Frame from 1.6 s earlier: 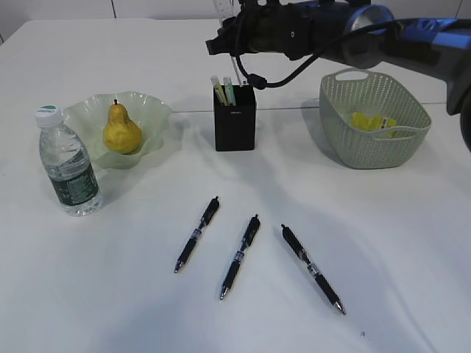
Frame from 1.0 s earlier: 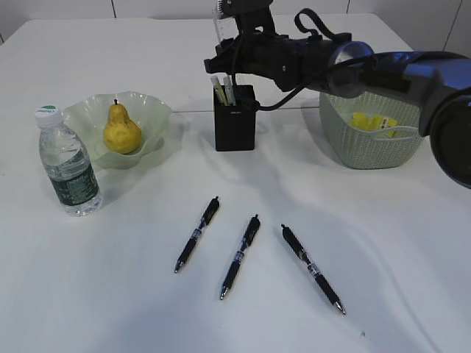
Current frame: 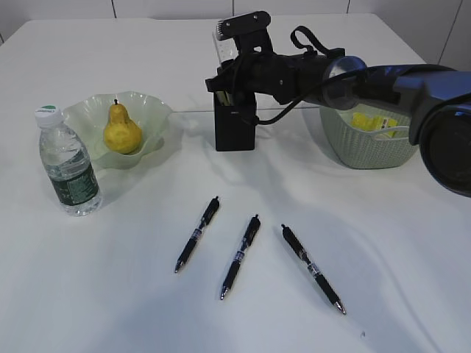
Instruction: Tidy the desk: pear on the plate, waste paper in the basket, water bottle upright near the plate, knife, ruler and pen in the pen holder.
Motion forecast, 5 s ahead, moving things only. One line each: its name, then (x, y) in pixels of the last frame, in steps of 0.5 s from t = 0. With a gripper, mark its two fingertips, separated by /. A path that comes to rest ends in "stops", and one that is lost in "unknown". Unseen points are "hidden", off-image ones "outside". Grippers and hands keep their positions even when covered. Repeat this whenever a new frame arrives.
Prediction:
clear ruler: (230, 75) (230, 90) (231, 104) stops
robot's right gripper: (228, 75)/(241, 71) (228, 76)/(241, 72) (226, 79)/(244, 73) (226, 87)/(245, 81) (228, 48)/(248, 42) (237, 49)/(258, 42) (254, 60)/(277, 53) (270, 97)/(293, 90) (306, 152)/(332, 144) (308, 203)/(335, 197) (289, 233)/(316, 225)

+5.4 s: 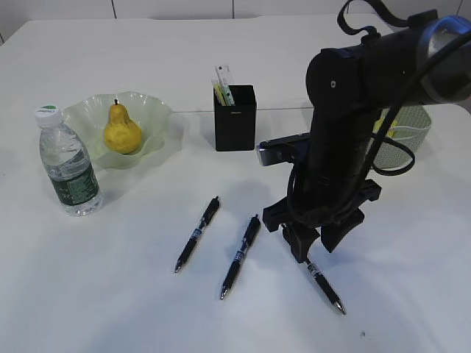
black pen: (313, 269) (313, 269) (313, 269) (313, 269) (299, 236) (283, 194) (266, 152) (258, 103) (250, 53) (240, 45) (235, 57)
robot's right gripper: (301, 257)/(328, 248) (294, 263)/(320, 254) (295, 275)/(321, 265) (299, 276)/(324, 266) (309, 272)/(318, 268) (310, 259)/(315, 256) (265, 153)/(270, 151) (246, 56)/(252, 55) (255, 36)/(260, 35) (242, 56)/(246, 54) (236, 65)/(241, 63)

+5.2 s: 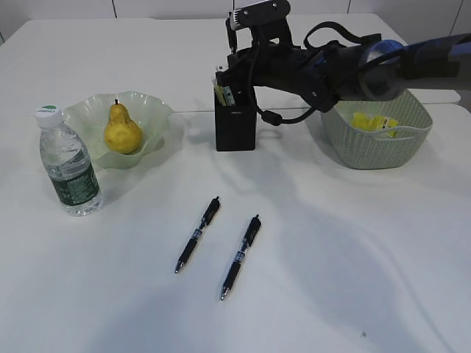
black pen: (235, 59) (237, 77) (238, 95) (238, 109) stops
robot's right gripper: (240, 64)/(244, 62) (241, 77)/(245, 76) (237, 78)/(248, 74) (234, 72)/(254, 66) (275, 40)/(298, 33) (331, 83)/(359, 74) (284, 109)/(308, 111) (286, 180)/(311, 184) (257, 202)/(283, 207) (241, 227)/(265, 233) (235, 227)/(257, 235)

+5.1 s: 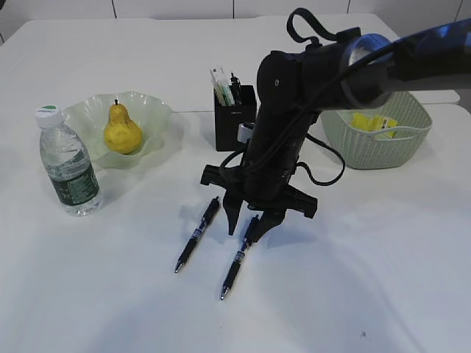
black pen: (240, 257) (240, 257) (240, 257) (240, 257) (240, 257) (248, 258) (263, 257) (271, 239) (271, 200) (271, 161) (253, 116)
robot's right gripper: (234, 229)/(256, 236) (234, 236)/(255, 243) (234, 239)/(256, 246) (235, 244)/(257, 251) (237, 249)/(259, 256) (245, 251)/(267, 257) (258, 252)/(272, 254) (277, 252)/(284, 252) (273, 208)/(280, 207) (271, 164)/(277, 162) (247, 115)/(254, 113)

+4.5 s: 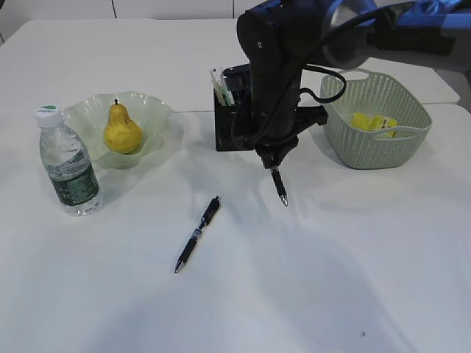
black pen: (271, 160) (252, 114) (246, 73) (241, 39) (241, 28) (233, 52) (232, 64) (230, 90) (229, 113) stops
robot's left gripper: outside outside outside outside outside outside outside outside/(1, 4) outside/(1, 4) outside/(7, 5) outside/(84, 0)
robot's right gripper: (270, 162)/(277, 160) (247, 113)/(254, 111) (254, 77)/(260, 76) (238, 37)/(244, 36) (245, 26)/(251, 24) (233, 49)/(238, 48) (236, 64)/(241, 63) (236, 66)/(244, 64) (237, 71)/(251, 69) (259, 49)/(274, 48) (296, 42)/(312, 40)

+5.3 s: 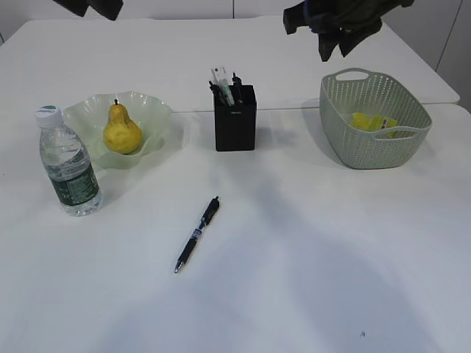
robot's left gripper: (84, 5)/(110, 7) (89, 10)/(120, 13) (125, 80)/(159, 83) (173, 159)/(206, 165) (189, 194)/(216, 200) (187, 218)/(213, 226) (187, 222)/(211, 230) (186, 226)/(207, 233) (185, 225)/(203, 232) (184, 229)/(201, 236) (189, 232)/(193, 234)
robot's right gripper: (327, 58)/(345, 53) (349, 53)/(369, 50) (468, 131)/outside outside outside outside outside stops

